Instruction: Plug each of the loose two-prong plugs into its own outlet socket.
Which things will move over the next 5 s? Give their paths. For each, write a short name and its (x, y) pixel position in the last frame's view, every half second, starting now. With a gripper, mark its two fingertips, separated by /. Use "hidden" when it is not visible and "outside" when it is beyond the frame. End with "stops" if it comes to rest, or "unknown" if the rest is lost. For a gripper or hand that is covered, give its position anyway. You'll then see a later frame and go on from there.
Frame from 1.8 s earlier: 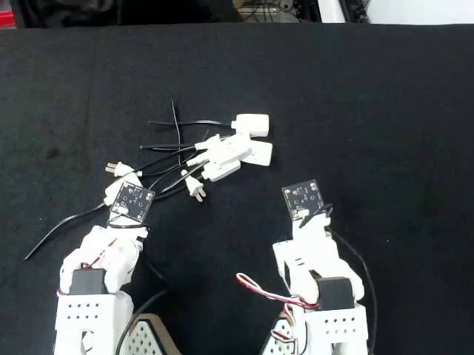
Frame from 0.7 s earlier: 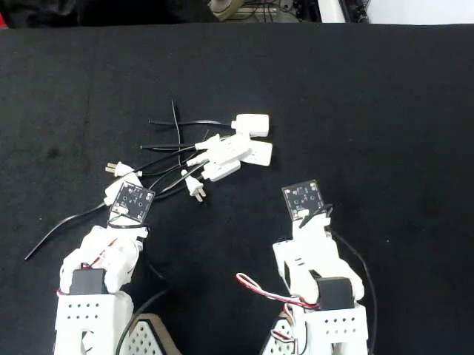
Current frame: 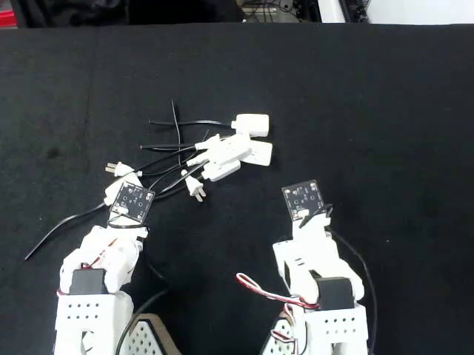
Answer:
left gripper: (126, 226)/(131, 228) (126, 226)/(131, 228) (126, 226)/(131, 228) (126, 226)/(131, 228) (126, 226)/(131, 228) (126, 226)/(131, 228) (126, 226)/(131, 228) (128, 226)/(133, 228) (128, 210)/(139, 225) (124, 191)/(139, 218) (109, 178)/(119, 204)
right gripper: (301, 222)/(307, 220) (300, 221)/(306, 220) (299, 216)/(305, 213) (275, 184)/(281, 181) (258, 192)/(264, 188) (255, 199)/(261, 195) (287, 188)/(294, 185) (299, 179)/(308, 177) stops

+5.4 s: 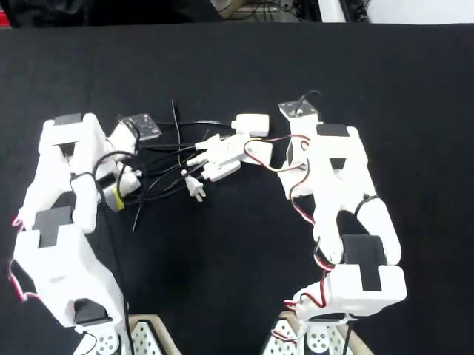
white outlet socket with black cord: (122, 189) (122, 189) hidden (144, 209) hidden hidden hidden (194, 228) (201, 238) stops
left gripper: (112, 178)/(124, 206) (115, 184)/(126, 208) (132, 203)/(146, 227) (158, 227)/(174, 252) (169, 246)/(182, 272) (157, 232)/(171, 255) (160, 222)/(174, 243) (162, 219)/(178, 239) (117, 217)/(142, 229) (68, 220)/(93, 222) (88, 229)/(106, 235)
right gripper: (300, 177)/(309, 175) (300, 177)/(309, 175) (302, 177)/(311, 176) (306, 177)/(315, 176) (306, 177)/(315, 176) (316, 176)/(325, 175) (320, 176)/(329, 175) (320, 176)/(329, 175) (297, 174)/(308, 171) (232, 165)/(245, 155) (188, 165)/(204, 152)

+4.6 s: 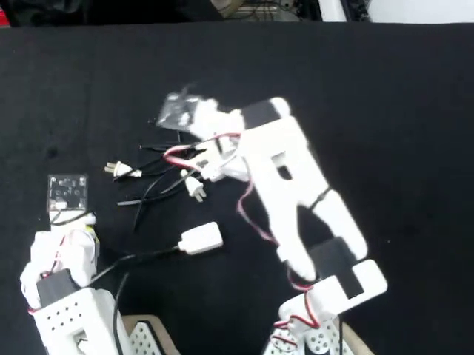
white two-prong plug with black cord: (194, 186) (194, 186) (191, 192) (189, 190) hidden hidden hidden (175, 201) hidden hidden hidden
white outlet socket with black cord: (228, 150) hidden hidden hidden hidden hidden hidden (250, 197) stops
white two-prong plug with black cord: (211, 142) hidden hidden hidden hidden hidden (216, 133) stops
left gripper: (71, 223)/(93, 228) (92, 230)/(109, 237) (92, 230)/(109, 237) (92, 230)/(110, 237) (92, 230)/(110, 237) (85, 214)/(103, 219) (102, 183)/(122, 185) (140, 160)/(163, 164) (147, 163)/(173, 168) (161, 191)/(181, 205) (175, 219)/(189, 241)
right gripper: (216, 161)/(230, 149) (181, 166)/(197, 153) (174, 166)/(189, 155) (171, 163)/(180, 157) (173, 156)/(179, 152) (187, 168)/(193, 163) (195, 196)/(200, 191) (189, 215)/(194, 210) (189, 214)/(194, 209) (254, 204)/(259, 201) (318, 194)/(324, 193)

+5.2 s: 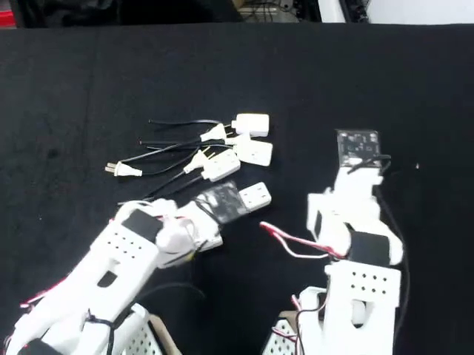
white outlet socket with black cord: (201, 238) (198, 235) (196, 231) (194, 228) (195, 227) stops
left gripper: (180, 230)/(193, 256) (182, 225)/(197, 248) (184, 220)/(201, 241) (187, 215)/(205, 234) (186, 214)/(211, 233) (160, 215)/(193, 231) (95, 220)/(141, 225) (90, 230)/(135, 237) (92, 229)/(133, 233) (95, 229)/(136, 234) (96, 229)/(138, 234)
right gripper: (344, 190)/(350, 190) (350, 191)/(356, 191) (355, 192)/(361, 192) (360, 192)/(366, 193) (346, 190)/(352, 190) (305, 192)/(311, 191) (225, 203)/(230, 198) (222, 209)/(227, 204) stops

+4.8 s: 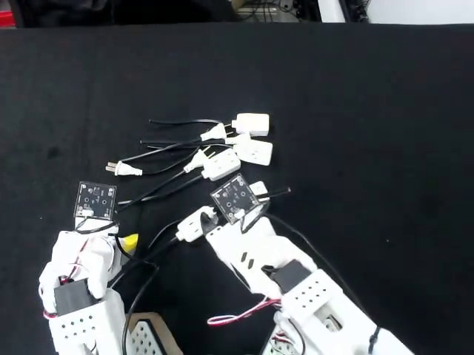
white outlet socket with black cord: (196, 224) (196, 224) (196, 224) (197, 224) (199, 224) (201, 224) hidden hidden hidden hidden (145, 129)
white two-prong plug with black cord: (218, 212) (214, 210) (210, 208) hidden hidden (207, 218) hidden hidden hidden hidden (147, 112)
left gripper: (96, 229)/(138, 234) (96, 229)/(138, 234) (96, 229)/(138, 234) (106, 228)/(147, 235) (150, 222)/(185, 239) (188, 216)/(217, 242) (181, 211)/(208, 233) (174, 206)/(198, 224) (162, 191)/(184, 204) (135, 141)/(156, 148) (133, 125)/(156, 132)
right gripper: (226, 212)/(230, 206) (220, 208)/(225, 203) (215, 205)/(220, 200) (214, 206)/(218, 201) (220, 214)/(223, 205) (240, 207)/(243, 196) (242, 206)/(246, 194) (244, 205)/(248, 192) (246, 203)/(251, 189) (250, 196)/(256, 182) (256, 186)/(264, 174)

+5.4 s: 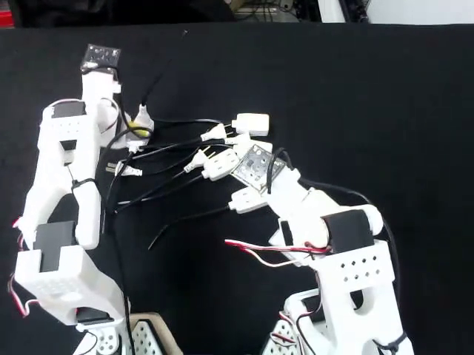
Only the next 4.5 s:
white outlet socket with black cord: (250, 197) (250, 197) (250, 197) hidden hidden hidden hidden hidden hidden (160, 215)
left gripper: (125, 126)/(150, 134) (169, 166)/(198, 189) (215, 190)/(240, 221) (234, 192)/(251, 216) (240, 189)/(254, 209) (248, 188)/(263, 209) (257, 187)/(272, 209) (240, 202)/(257, 227) (208, 227)/(227, 257) (175, 251)/(197, 287)
right gripper: (256, 186)/(264, 174) (309, 195)/(321, 186) (348, 200)/(362, 195) (359, 202)/(373, 197) stops

